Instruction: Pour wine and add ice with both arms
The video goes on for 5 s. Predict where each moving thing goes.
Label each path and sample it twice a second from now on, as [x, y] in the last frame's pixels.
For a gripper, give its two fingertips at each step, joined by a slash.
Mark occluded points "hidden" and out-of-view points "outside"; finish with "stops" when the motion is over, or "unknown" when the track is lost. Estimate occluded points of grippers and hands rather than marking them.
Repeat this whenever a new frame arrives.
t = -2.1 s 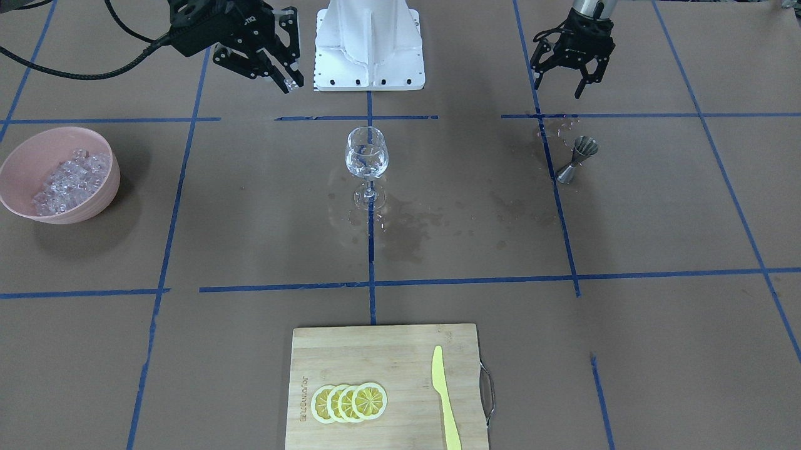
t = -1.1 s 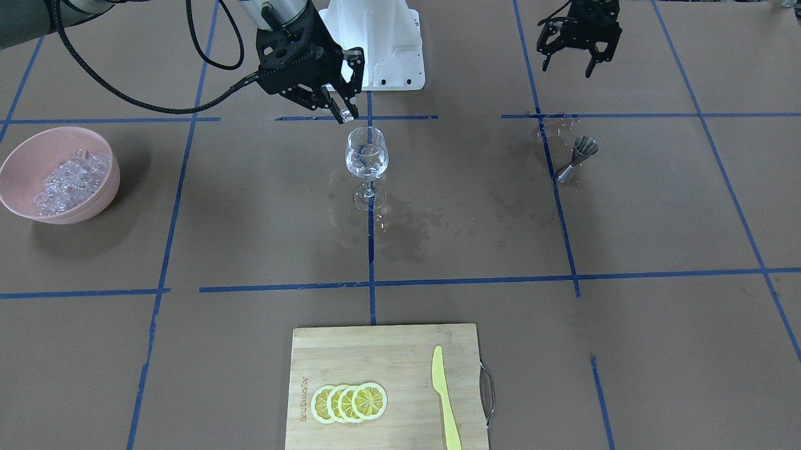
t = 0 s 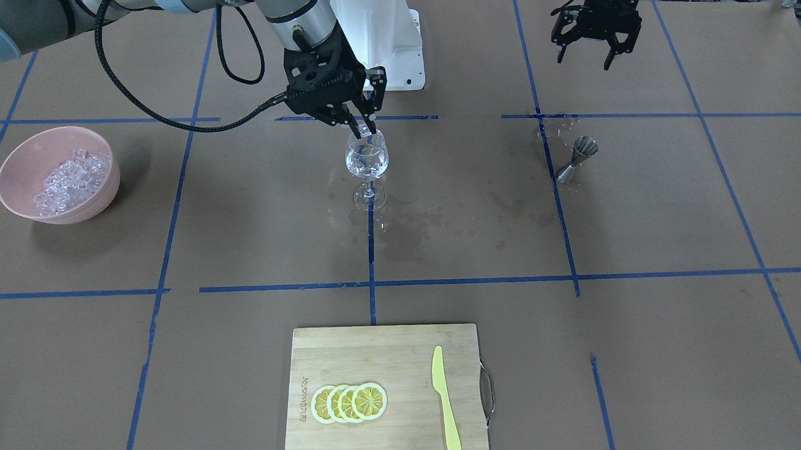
clear ice cube: [364, 130] [365, 144] [366, 157] stops
robot's left gripper: [603, 68]/[561, 62] [623, 74]/[578, 65] [660, 86]/[610, 75] [707, 120]/[646, 109] [754, 156]/[688, 143] outside/[740, 173] outside/[774, 181] outside outside outside outside
robot's right gripper: [374, 132]/[362, 136] [384, 125]/[352, 137] [391, 109]/[340, 128] [368, 105]/[314, 121] [296, 131]/[236, 142] [165, 178]/[97, 186] [0, 219]/outside outside outside outside outside

